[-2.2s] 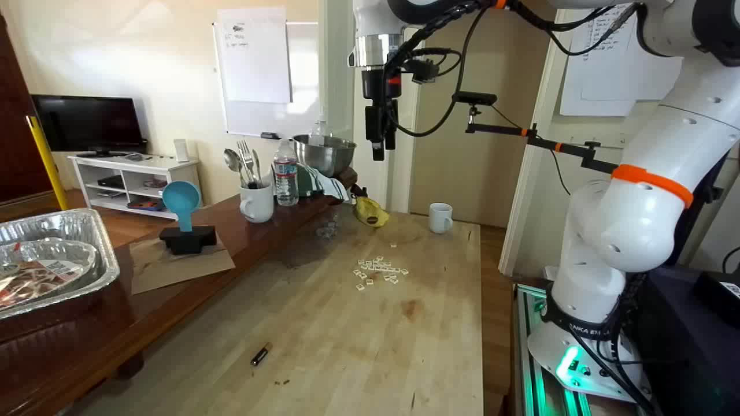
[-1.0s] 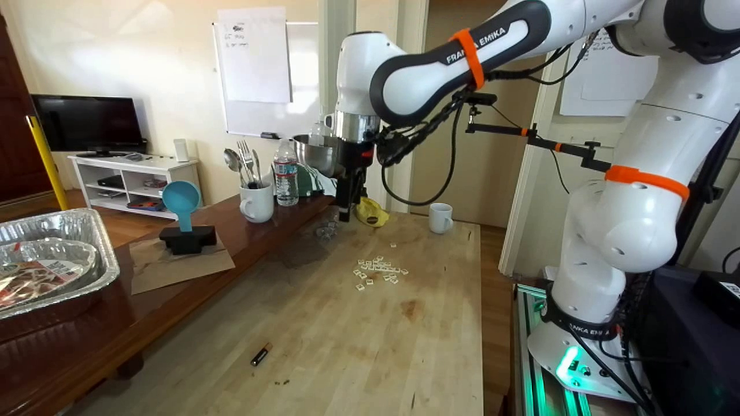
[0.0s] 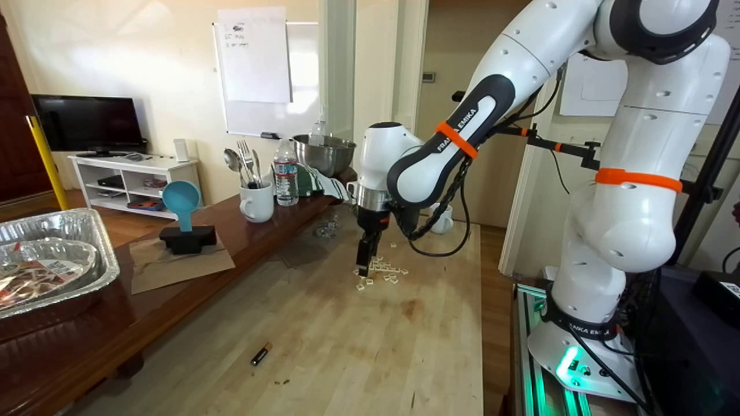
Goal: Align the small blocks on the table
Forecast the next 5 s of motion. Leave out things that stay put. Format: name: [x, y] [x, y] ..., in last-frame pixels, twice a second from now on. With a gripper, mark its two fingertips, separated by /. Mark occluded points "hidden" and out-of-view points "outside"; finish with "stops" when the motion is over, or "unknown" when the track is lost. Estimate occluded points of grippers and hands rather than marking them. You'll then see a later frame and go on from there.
gripper: [372, 255]/[364, 274] [376, 259]/[368, 278] [375, 266]/[369, 281] [364, 278]/[363, 282] [357, 283]/[357, 283] [354, 283]/[354, 283] [354, 284]/[354, 284] [353, 285]/[353, 285] [357, 286]/[357, 286] [368, 282]/[368, 283] [372, 277]/[372, 277]

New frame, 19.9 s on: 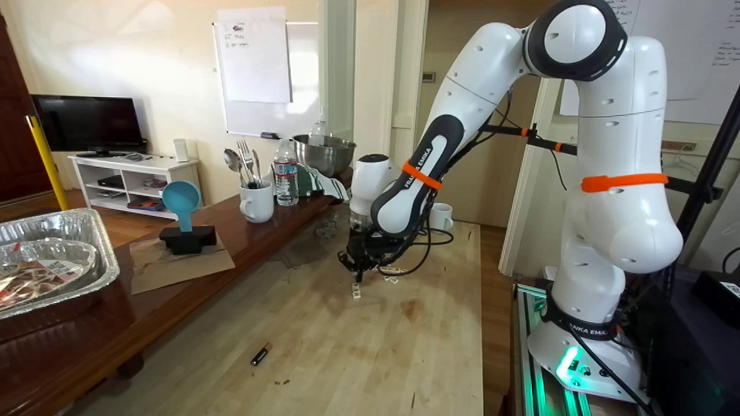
gripper: [359, 280]/[358, 280] [360, 273]/[360, 274] [362, 267]/[362, 267] [358, 264]/[358, 264] [355, 268]/[355, 268] [353, 272]/[353, 272] [350, 275]/[349, 275] stops

